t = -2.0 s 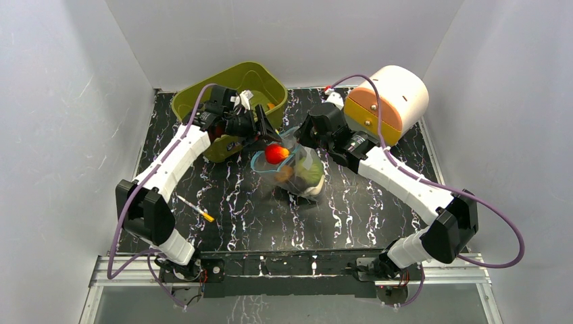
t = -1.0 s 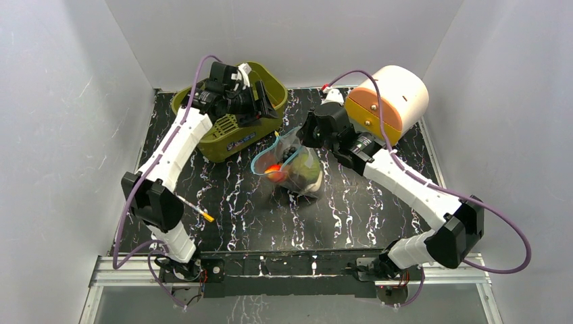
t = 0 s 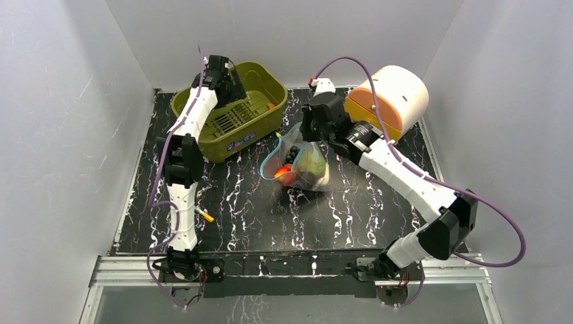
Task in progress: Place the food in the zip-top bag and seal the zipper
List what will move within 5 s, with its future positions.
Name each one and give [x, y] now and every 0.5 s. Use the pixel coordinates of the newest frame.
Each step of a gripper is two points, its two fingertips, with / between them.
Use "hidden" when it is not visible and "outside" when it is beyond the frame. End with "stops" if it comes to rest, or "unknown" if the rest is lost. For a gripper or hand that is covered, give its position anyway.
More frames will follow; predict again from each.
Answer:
clear zip-top bag: [297, 160] [300, 160] [303, 160] [305, 161] [307, 161] [308, 158] [310, 157] [317, 157] [324, 157] [326, 156] [329, 155]
red-orange fruit: [284, 175] [288, 175] [291, 176] [294, 176] [296, 176] [296, 173] [298, 170] [304, 169] [310, 167] [313, 168] [315, 168]
green cabbage: [311, 164] [312, 162] [313, 161] [316, 162] [318, 162] [319, 159] [321, 157] [329, 156] [336, 156] stops
dark grapes: [293, 155] [293, 155] [294, 156] [297, 156] [300, 156] [301, 153] [304, 150] [311, 149] [318, 149] stops
round orange food: [289, 170] [292, 170] [296, 169] [298, 170] [300, 169] [301, 166] [303, 164] [310, 163] [316, 162] stops
pale white vegetable: [323, 176] [325, 173] [327, 171] [329, 172] [331, 172] [332, 171] [334, 169] [342, 169] [349, 169] stops
small orange food piece: [270, 106] [270, 106] [268, 107] [263, 112] [259, 115] [259, 115] [261, 113] hidden hidden hidden hidden
robot's left gripper: [227, 104]/[243, 98] [225, 113]/[241, 107] [206, 111]/[224, 102] [181, 131]/[194, 121] [173, 124]/[188, 113] [172, 145]/[184, 137] [184, 141]/[187, 139] [188, 124]/[189, 124] [181, 107]/[183, 108] [165, 90]/[182, 85] [184, 129]/[193, 117]
robot's right gripper: [301, 128]/[301, 128] [300, 124]/[300, 124] [307, 125]/[307, 125] [312, 129]/[312, 129] [312, 129]/[312, 129] [313, 128]/[313, 128] [324, 124]/[324, 124] [333, 121]/[333, 121] [338, 122]/[338, 122] stops

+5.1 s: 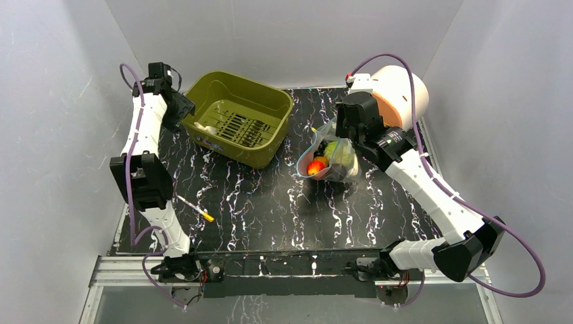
clear zip-top bag: [329, 155] [330, 155] [330, 155] [329, 156] [327, 157] [328, 157] [327, 157] [326, 158] [325, 159] [321, 164] [318, 168]
red-orange fruit: [316, 168] [316, 169] [317, 170] [315, 170] [314, 171] [315, 171] [313, 171] [312, 171] [312, 172] [307, 176] [303, 179]
white garlic bulb: [208, 131] [207, 127] [206, 123] [205, 118] [205, 118] [205, 118] [205, 118] [206, 118] [208, 117] [218, 112] [235, 112]
green cabbage: [339, 154] [340, 155] [341, 156] [340, 156] [338, 157] [339, 158] [338, 158] [338, 158] [336, 159] [333, 166] [332, 172]
dark grapes: [322, 149] [323, 149] [323, 150] [322, 151] [321, 151] [321, 152] [320, 152] [320, 152] [319, 153] [316, 159] [314, 162]
round orange food: [321, 162] [321, 163] [321, 164] [321, 165] [319, 165] [320, 165] [319, 166] [318, 166] [317, 166] [312, 172] [309, 176]
pale white vegetable: [353, 167] [354, 168] [355, 169] [354, 170] [352, 171] [353, 172] [351, 173] [350, 173] [349, 173] [345, 182] [343, 187]
robot's left gripper: [183, 129]/[193, 117] [193, 128]/[194, 127] [186, 112]/[187, 111] [174, 98]/[188, 94] [197, 95]/[211, 93] [201, 106]/[215, 105] [203, 117]/[216, 117] [210, 118]/[211, 118] [213, 118]/[213, 118] [220, 114]/[221, 114] [240, 114]/[240, 114]
robot's right gripper: [340, 120]/[340, 120] [341, 119]/[341, 119] [341, 121]/[341, 121] [341, 122]/[341, 122] [340, 122]/[340, 122] [340, 123]/[340, 123] [340, 123]/[340, 123] [339, 123]/[339, 123] [337, 124]/[337, 124] [333, 135]/[333, 135] [326, 135]/[326, 135]

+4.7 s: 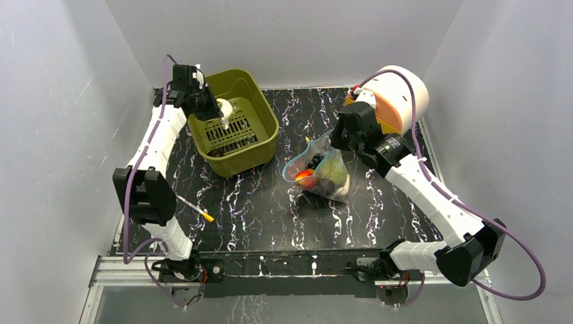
clear zip-top bag: [319, 168] [318, 168] [317, 168] [314, 169] [309, 168] [308, 174] [312, 186] [311, 191] [308, 194] stops
red-orange fruit: [304, 178] [303, 180] [302, 180] [299, 178] [294, 176] [296, 187] [306, 208] [310, 213] stops
white garlic bulb: [223, 111] [244, 113] [276, 128] [297, 147] [301, 152] [306, 164] [315, 187] [316, 190] stops
green cabbage: [332, 171] [331, 173] [331, 173] [330, 172] [324, 170] [317, 172] [313, 177] [312, 180] [309, 181] stops
round orange food: [310, 175] [309, 177] [308, 177] [306, 176] [300, 176] [299, 184] [305, 198] [307, 202] [305, 205] stops
pale white vegetable: [343, 187] [343, 187] [342, 188] [338, 189] [333, 187] [331, 187] [335, 189] [332, 189] [328, 190] hidden hidden
robot's left gripper: [223, 114]/[223, 114] [243, 115]/[244, 115] [277, 132]/[277, 132] [293, 148]/[293, 148] [297, 156]/[297, 156] [292, 154]/[299, 157] [282, 146]/[283, 165] [288, 169]/[287, 182] [290, 177]/[289, 188] [287, 185]/[287, 189] [290, 181]/[289, 185]
robot's right gripper: [332, 135]/[332, 135] [325, 136]/[325, 136] [322, 136]/[322, 136] [320, 135]/[320, 135] [316, 134]/[316, 134] [311, 145]/[311, 145] [315, 158]/[315, 158] [310, 166]/[310, 166] [306, 164]/[306, 164] stops

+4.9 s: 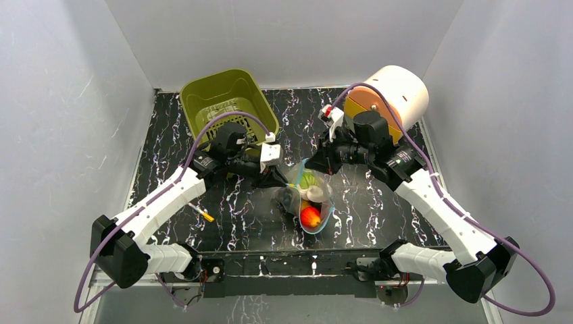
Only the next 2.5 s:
clear zip-top bag: [307, 196] [305, 197] [305, 195] [306, 196] [311, 190] [314, 185]
red-orange fruit: [311, 217] [313, 218] [307, 217] [310, 217] [316, 210] [322, 204]
robot's left gripper: [289, 184]/[289, 184] [291, 178]/[290, 188] [293, 183]/[291, 193] [291, 188]/[291, 188] [296, 179]/[296, 179] [298, 173]/[298, 173]
robot's right gripper: [305, 165]/[305, 165] [304, 165]/[304, 165] [302, 165]/[302, 165] [302, 165]/[302, 165] [303, 161]/[313, 148] [300, 170]/[304, 155]

